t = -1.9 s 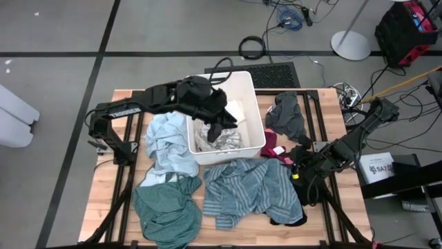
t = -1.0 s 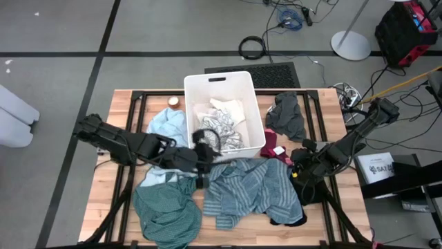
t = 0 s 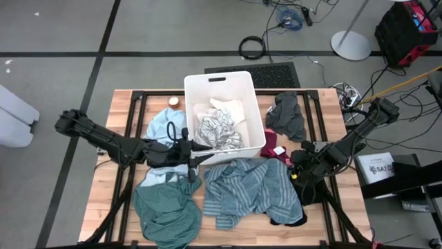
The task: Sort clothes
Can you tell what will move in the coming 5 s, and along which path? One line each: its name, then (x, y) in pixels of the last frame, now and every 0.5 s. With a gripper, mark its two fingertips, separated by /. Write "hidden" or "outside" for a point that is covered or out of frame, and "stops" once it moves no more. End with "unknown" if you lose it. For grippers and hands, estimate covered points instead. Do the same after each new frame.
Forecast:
maroon sock with pink toe: (280, 154) (279, 152) (272, 152) (256, 165) (250, 172) (244, 176) (240, 176) (239, 174) (239, 175) (229, 147) (227, 100)
robot's left gripper: (213, 148)/(215, 155) (213, 149)/(215, 155) (220, 155)/(221, 161) (231, 162)/(232, 169) (242, 174)/(241, 183) (242, 167)/(242, 182) (242, 170)/(241, 185) (241, 175)/(241, 175) (241, 175)/(241, 176) (229, 149)/(229, 150) (230, 89)/(230, 90)
robot's right gripper: (289, 168)/(291, 160) (295, 157)/(295, 157) (276, 153)/(276, 153) (259, 169)/(259, 168) (251, 174)/(251, 174) (247, 174)/(247, 174) (240, 172)/(240, 172) (241, 176)/(241, 176) (249, 183)/(247, 172) (266, 170)/(267, 160) (279, 155)/(282, 147)

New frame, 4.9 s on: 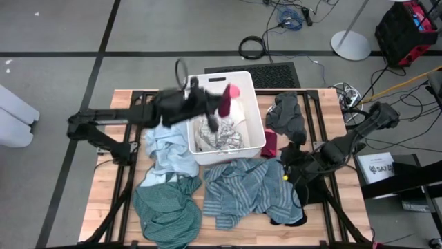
maroon sock with pink toe: (227, 99) (224, 107) (215, 92) (210, 107) stops
maroon sock with pink toe: (269, 142) (269, 142) (269, 142) (269, 142) (269, 142) (269, 142) (269, 142) (269, 143) (269, 143) (270, 133) (269, 131)
robot's left gripper: (230, 96)/(230, 96) (222, 109)/(222, 109) (212, 90)/(215, 94) (211, 91)/(215, 96) (220, 125)/(223, 132) (217, 136)/(222, 143) (221, 142)/(225, 149) (221, 142)/(225, 150) (221, 144)/(224, 151) (222, 146)/(225, 153) (228, 148)/(232, 156)
robot's right gripper: (277, 159)/(279, 149) (285, 151)/(288, 143) (284, 152)/(287, 143) (283, 150)/(287, 142) (285, 142)/(291, 137) (276, 139)/(283, 134) (271, 145)/(277, 140) (273, 147)/(274, 146) (272, 144)/(272, 144) (274, 135)/(274, 135) (272, 133)/(272, 133)

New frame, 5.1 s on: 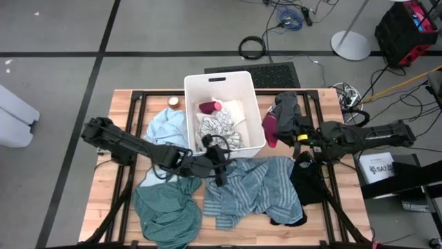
maroon sock with pink toe: (269, 131) (263, 147) (256, 162) (255, 166) (253, 168) (251, 168) (250, 160) (245, 115) (239, 87) (238, 96) (237, 104)
robot's left gripper: (233, 151)/(236, 159) (244, 154)/(247, 162) (247, 159)/(249, 166) (247, 161)/(249, 169) (248, 165)/(249, 169) (248, 167)/(249, 167) (250, 162)/(250, 162) (239, 102)/(239, 102) (235, 80)/(235, 81) (230, 87)/(233, 91) (230, 98)/(234, 103)
robot's right gripper: (272, 135)/(272, 135) (267, 152)/(267, 152) (261, 166)/(261, 166) (258, 170)/(258, 170) (258, 171)/(258, 171) (257, 171)/(256, 166) (267, 167)/(265, 159) stops

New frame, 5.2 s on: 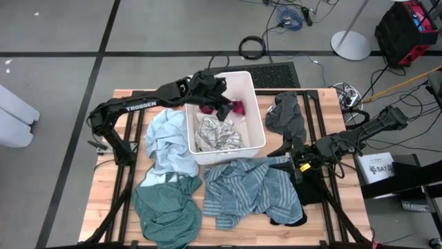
robot's left gripper: (232, 103)/(235, 108) (221, 127)/(224, 135) (206, 167)/(207, 177) (212, 195)/(212, 205) (213, 207)/(212, 217) (212, 212)/(210, 222) (213, 211)/(211, 220) (195, 194)/(194, 204) (164, 145)/(169, 154) (153, 146)/(158, 153) (155, 145)/(160, 151)

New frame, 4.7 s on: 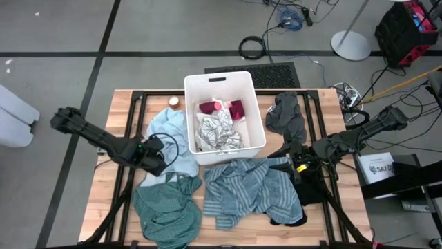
light blue shirt: (169, 147) (169, 147) (169, 147) (169, 146) (166, 147) (163, 148) (171, 155) (188, 165) (204, 175) (205, 175) (207, 176)
robot's left gripper: (155, 148)/(160, 154) (154, 142)/(160, 148) (161, 143)/(161, 143) (169, 119)/(169, 119) (175, 106)/(175, 106) (146, 109)/(146, 109) (175, 131)/(174, 132) (227, 148)/(227, 149) (227, 150)/(228, 150) stops
robot's right gripper: (269, 167)/(267, 158) (269, 166)/(267, 158) (269, 166)/(267, 158) (268, 166)/(267, 157) (269, 166)/(267, 157) (272, 170)/(268, 161) (281, 182)/(274, 173) (244, 203)/(240, 191) (226, 196)/(228, 184) (226, 183)/(227, 181) (247, 190)/(248, 187)

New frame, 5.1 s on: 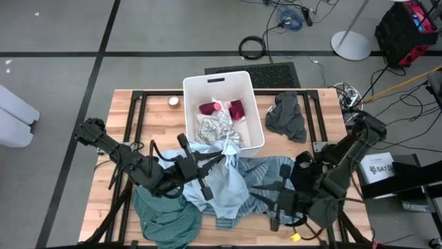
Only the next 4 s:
light blue shirt: (208, 176) (208, 176) (207, 176) (214, 176) (228, 177) (234, 178) stops
robot's left gripper: (225, 152)/(225, 153) (225, 153)/(225, 153) (224, 154)/(225, 155) (222, 162)/(222, 162) (216, 178)/(217, 191) (224, 194)/(222, 204) (228, 175)/(225, 183) (230, 174)/(227, 181) (231, 174)/(231, 174)
robot's right gripper: (250, 192)/(251, 187) (245, 202)/(247, 182) (237, 194)/(239, 181) (259, 196)/(259, 196) (291, 188)/(291, 188) (307, 199)/(307, 199) stops

